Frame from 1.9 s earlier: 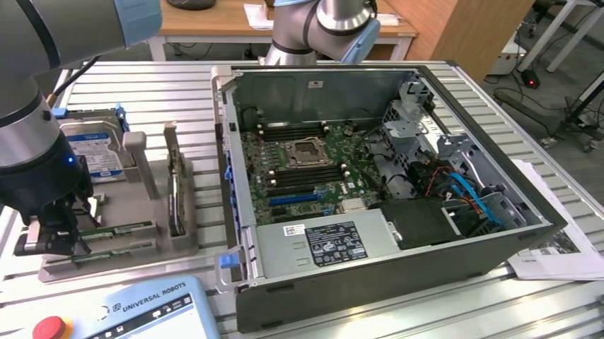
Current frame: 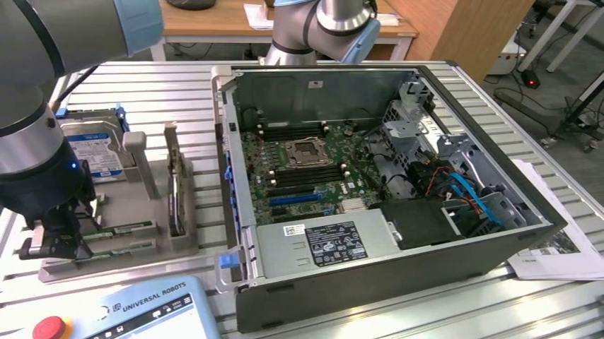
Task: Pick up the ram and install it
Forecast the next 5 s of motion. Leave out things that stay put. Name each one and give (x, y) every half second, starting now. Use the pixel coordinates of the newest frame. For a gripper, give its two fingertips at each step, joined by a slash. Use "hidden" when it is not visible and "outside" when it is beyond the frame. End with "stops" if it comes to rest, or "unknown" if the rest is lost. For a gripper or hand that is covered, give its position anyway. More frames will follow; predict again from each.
black robot gripper: (91, 256)/(100, 230) (92, 258)/(101, 232) (93, 260)/(102, 234) (94, 262)/(103, 237) (95, 264)/(104, 239) (95, 266)/(104, 240) stops

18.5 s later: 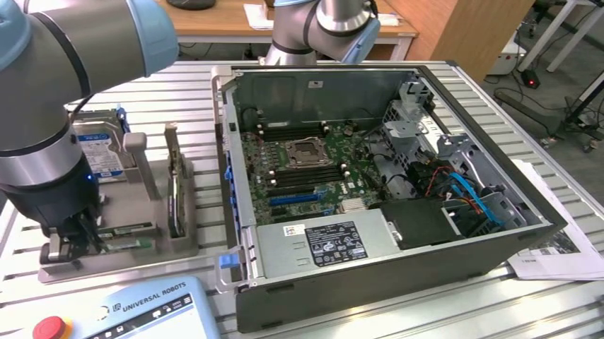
green RAM stick: (95, 250) (94, 248) (93, 246) (92, 244) (91, 242) (90, 241) stops
black robot gripper: (99, 250)/(101, 246) (98, 248)/(100, 244) (96, 246)/(98, 242) (95, 244)/(97, 240) (94, 242)/(95, 238) (92, 241)/(94, 237) stops

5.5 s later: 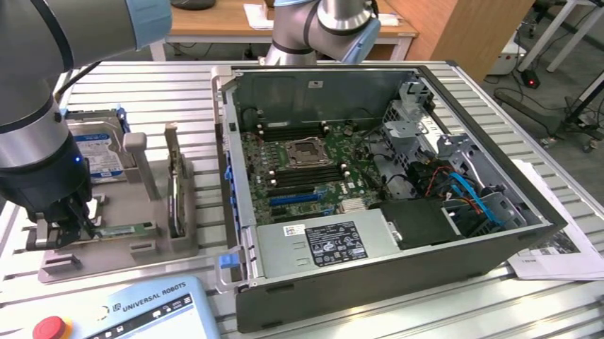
green RAM stick: (89, 236) (89, 236) (89, 237) (89, 237) (89, 237) (89, 237) (89, 237) (88, 237) (86, 232) (83, 228) (80, 224)
black robot gripper: (92, 236)/(93, 233) (92, 236)/(93, 233) (92, 237)/(93, 233) (92, 237)/(93, 234) (92, 237)/(93, 234) (92, 237)/(93, 234) (92, 237)/(93, 234) (91, 237)/(93, 233) (88, 232)/(90, 228) (85, 228)/(87, 224) (82, 224)/(84, 220)

